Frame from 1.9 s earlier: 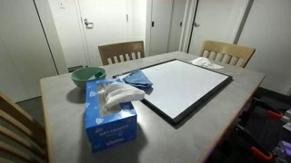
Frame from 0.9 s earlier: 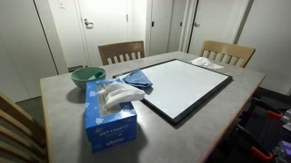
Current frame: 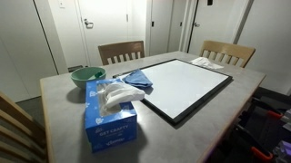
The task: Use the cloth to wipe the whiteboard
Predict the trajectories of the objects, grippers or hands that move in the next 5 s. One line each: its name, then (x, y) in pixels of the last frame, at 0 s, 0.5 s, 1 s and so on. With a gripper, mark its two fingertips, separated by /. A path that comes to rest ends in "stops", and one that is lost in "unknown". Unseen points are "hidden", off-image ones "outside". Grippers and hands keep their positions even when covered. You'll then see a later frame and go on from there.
gripper: (210, 5)/outside (205, 8)/(211, 2) (195, 15)/(197, 14) (184, 23)/(185, 23) (177, 27)/(177, 29) (173, 30)/(171, 32) (160, 40)/(156, 44) (150, 52)/(145, 57) (142, 64)/(138, 70) (138, 70)/(133, 76) (139, 69)/(135, 73)

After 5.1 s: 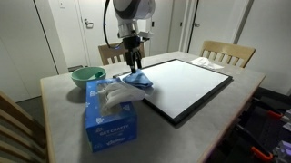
blue cloth: (138, 79) (138, 79) (138, 80) (138, 80) (139, 80) (138, 80) (135, 79) (131, 79) (129, 80) (129, 80) (133, 79)
gripper: (140, 69)/(135, 73) (137, 73)/(131, 78) (136, 77)/(127, 83) (136, 78)/(127, 85) (136, 78)/(131, 82) (133, 79)/(133, 80) (130, 78)/(129, 79) (124, 77)/(124, 78) (125, 81)/(124, 81) (124, 80)/(123, 80) (127, 79)/(126, 79)

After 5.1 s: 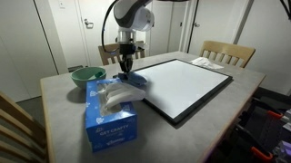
blue cloth: (133, 79) (137, 78) (143, 77) (148, 76) (154, 75) (161, 73) (163, 73) (164, 72) (168, 71) (172, 70) (176, 68)
gripper: (127, 79)/(127, 79) (131, 78)/(131, 78) (135, 77)/(135, 78) (143, 76)/(142, 77) (148, 75)/(147, 75) (154, 74)/(154, 74) (157, 73)/(156, 73) (158, 73)/(158, 73) (162, 71)/(162, 72) (166, 70)/(166, 71) (169, 69)/(169, 70)

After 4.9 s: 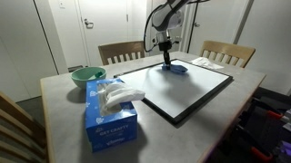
blue cloth: (176, 68) (179, 67) (184, 66) (188, 65) (191, 64) (192, 64) (197, 65) (201, 66) (203, 68) (206, 70) (204, 71)
gripper: (169, 70)/(169, 70) (173, 69)/(173, 69) (178, 68)/(178, 68) (182, 66)/(182, 67) (185, 65)/(185, 66) (186, 65)/(186, 65) (192, 66)/(192, 66) (195, 68)/(195, 68) (196, 69)/(196, 69) (200, 71)/(200, 71) (198, 72)/(198, 72)

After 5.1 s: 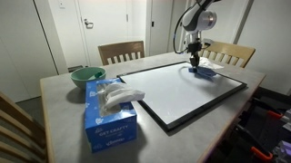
blue cloth: (203, 72) (194, 73) (187, 75) (183, 76) (179, 76) (173, 75) (167, 77) (163, 79) (161, 80) (159, 81) (156, 83)
gripper: (196, 72)/(196, 72) (188, 74)/(187, 74) (180, 76)/(180, 76) (176, 76)/(175, 76) (172, 76)/(171, 76) (165, 74)/(165, 74) (158, 77)/(158, 77) (153, 80)/(153, 81) (151, 81)/(150, 82) stops

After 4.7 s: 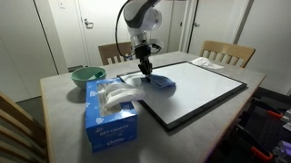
blue cloth: (159, 81) (154, 84) (149, 86) (143, 88) (146, 91) (147, 91) (149, 92) (150, 93) (152, 95) (153, 97) (152, 100)
gripper: (150, 82)/(150, 82) (148, 82)/(147, 82) (140, 86)/(139, 86) (132, 88)/(131, 88) (136, 92)/(135, 92) (139, 92)/(138, 92) (137, 92)/(136, 93) (138, 93)/(138, 93) (139, 94)/(139, 95) (139, 95)/(139, 95) (137, 96)/(136, 96)

